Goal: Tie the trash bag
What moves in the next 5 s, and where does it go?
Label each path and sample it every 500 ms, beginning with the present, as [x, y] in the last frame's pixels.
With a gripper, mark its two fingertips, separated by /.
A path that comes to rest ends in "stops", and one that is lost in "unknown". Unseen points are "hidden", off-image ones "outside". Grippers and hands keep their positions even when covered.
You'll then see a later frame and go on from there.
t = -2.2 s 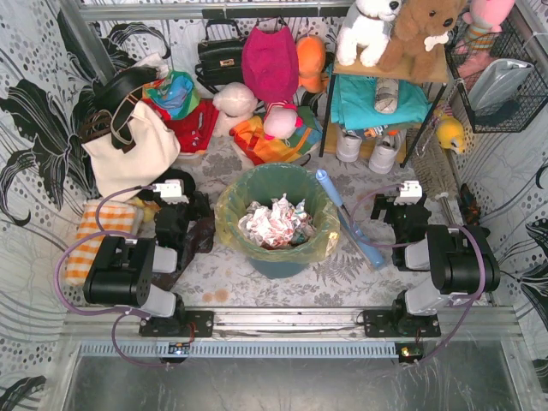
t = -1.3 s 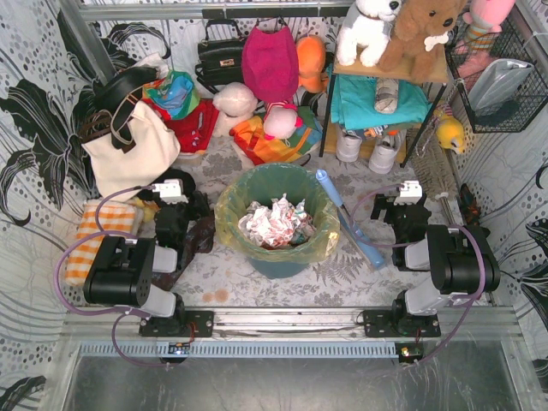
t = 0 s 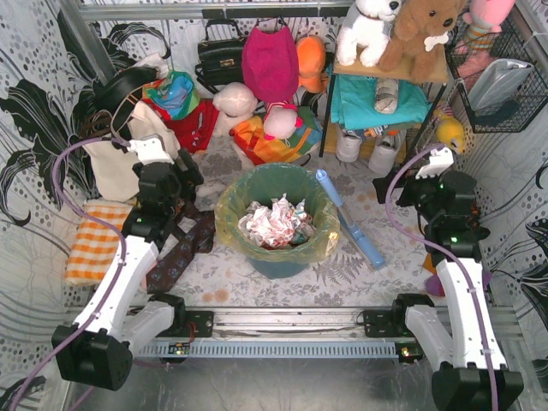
blue toy mop: [350, 223] [350, 223] [350, 223] [350, 223] [350, 223] [353, 219] [384, 196] [404, 166] [406, 147] [406, 143] [406, 141]
robot's left gripper: [165, 171]/[195, 162] [162, 181]/[194, 173] [161, 187]/[192, 179] stops
robot's right gripper: [374, 178]/[403, 175] [351, 207]/[365, 184] [350, 195]/[362, 173] [324, 195]/[328, 169] [314, 192]/[314, 179] [318, 181]/[319, 173] [375, 134]/[383, 130] [433, 101]/[440, 103] [441, 93]/[448, 95] [441, 82]/[456, 88] [439, 73]/[467, 85]

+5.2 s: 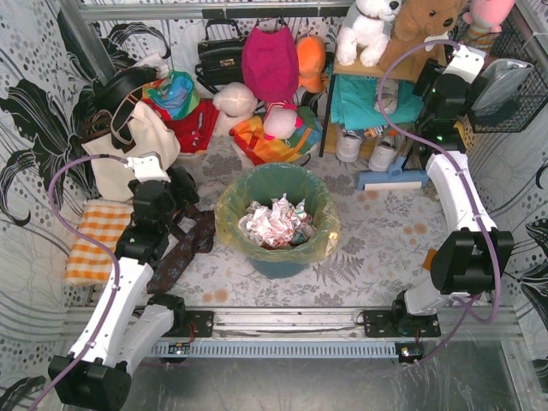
robot's left gripper: [160, 188]/[192, 181] [170, 186]/[200, 179] [194, 204]/[220, 197] [195, 236]/[218, 224] [207, 229]/[225, 220] [223, 230]/[235, 224] [225, 226]/[227, 225] [226, 229]/[233, 226] stops
robot's right gripper: [437, 72]/[468, 84] [427, 79]/[462, 90] [374, 164]/[395, 168] [363, 209]/[380, 215] [361, 217]/[378, 222] [356, 223]/[372, 229] [351, 231]/[362, 238] [336, 235]/[345, 239] [330, 228]/[337, 230] [325, 218]/[336, 222] [326, 220]/[335, 224]

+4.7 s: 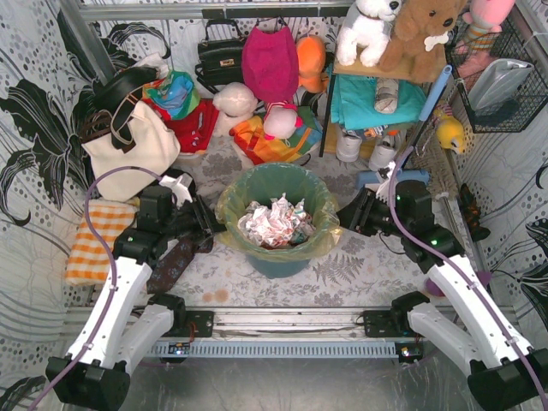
yellow trash bag with crumpled paper: [277, 213] [277, 213] [278, 212] [278, 212] [278, 215] [275, 216] [273, 216] [272, 214] [273, 207] [271, 201] [270, 202]
robot's left gripper: [226, 229]/[233, 226] [226, 227]/[232, 225] [227, 216]/[227, 216] [225, 202]/[225, 202] [230, 214]/[230, 214] [236, 223]/[236, 223] [239, 206]/[239, 206] [243, 180]/[243, 180] [244, 154]/[244, 154] [238, 157]/[238, 157] [237, 148]/[237, 148]
robot's right gripper: [328, 218]/[335, 221] [327, 224]/[334, 227] [335, 219]/[335, 219] [336, 203]/[336, 203] [331, 209]/[331, 209] [290, 234]/[290, 234] [271, 207]/[271, 207] [275, 193]/[275, 193] [293, 152]/[293, 152] [307, 156]/[307, 156] [298, 144]/[298, 144]

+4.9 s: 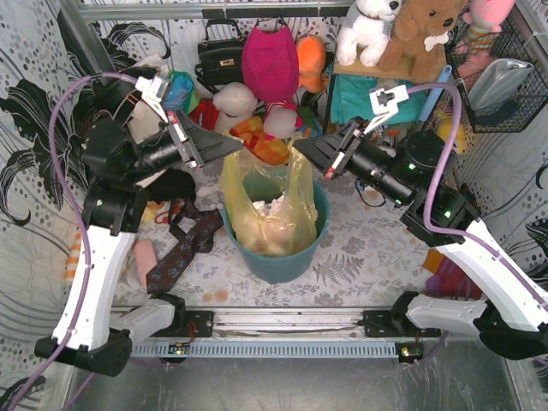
robot's left gripper: [240, 142]/[240, 142] [244, 159]/[244, 159] [239, 166]/[239, 166] [233, 143]/[233, 143] [243, 167]/[243, 167] [229, 158]/[229, 158] [235, 147]/[235, 147] [238, 168]/[238, 168] [228, 142]/[228, 142] [241, 160]/[241, 160] [231, 154]/[231, 154]
robot's right gripper: [296, 141]/[296, 141] [288, 159]/[288, 159] [297, 166]/[297, 166] [301, 130]/[301, 130] [293, 169]/[293, 169] [300, 145]/[300, 145] [294, 133]/[294, 133] [294, 162]/[294, 162] [301, 127]/[301, 127] [294, 152]/[294, 152] [303, 142]/[303, 142]

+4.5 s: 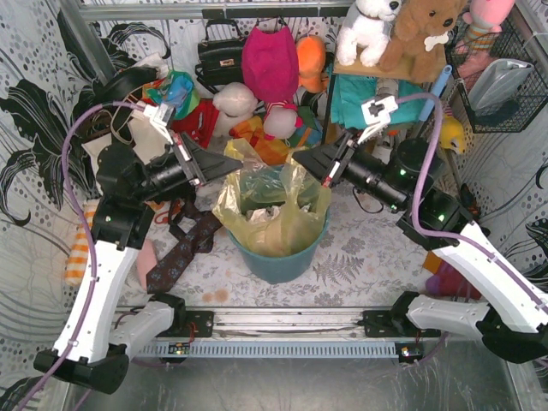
robot's left gripper: [241, 161]/[241, 161] [231, 154]/[231, 154] [236, 150]/[236, 150] [232, 158]/[232, 158] [231, 155]/[232, 158] [220, 147]/[224, 151] [219, 154]/[224, 158] [224, 154]/[225, 156] [225, 155]/[225, 157] [222, 153]/[226, 164] [217, 151]/[228, 187]
robot's right gripper: [294, 153]/[294, 153] [303, 141]/[303, 141] [300, 140]/[300, 140] [299, 153]/[299, 153] [293, 169]/[301, 161] [324, 165]/[332, 155] [324, 169]/[336, 151] [259, 175]/[269, 139] [230, 179]/[232, 141] [221, 164]/[221, 163] [228, 162]/[228, 162]

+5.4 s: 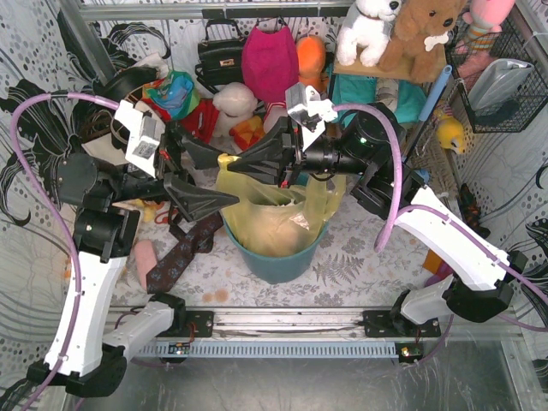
robot's left gripper: [235, 158]/[237, 196] [244, 170]/[243, 185] [241, 172]/[241, 172] [239, 168]/[239, 168] [243, 164]/[243, 164] [243, 158]/[243, 158] [275, 176]/[275, 176] [281, 192]/[281, 192] [278, 192]/[278, 192] [266, 167]/[274, 188] [243, 144]/[260, 172]
robot's right gripper: [229, 164]/[229, 164] [229, 165]/[229, 165] [251, 158]/[257, 140] [310, 167]/[335, 142] [313, 165]/[313, 165] [288, 174]/[288, 174] [260, 181]/[260, 181] [252, 188]/[255, 174] [272, 188]/[281, 159] [299, 197]/[314, 166] [295, 189]/[295, 189]

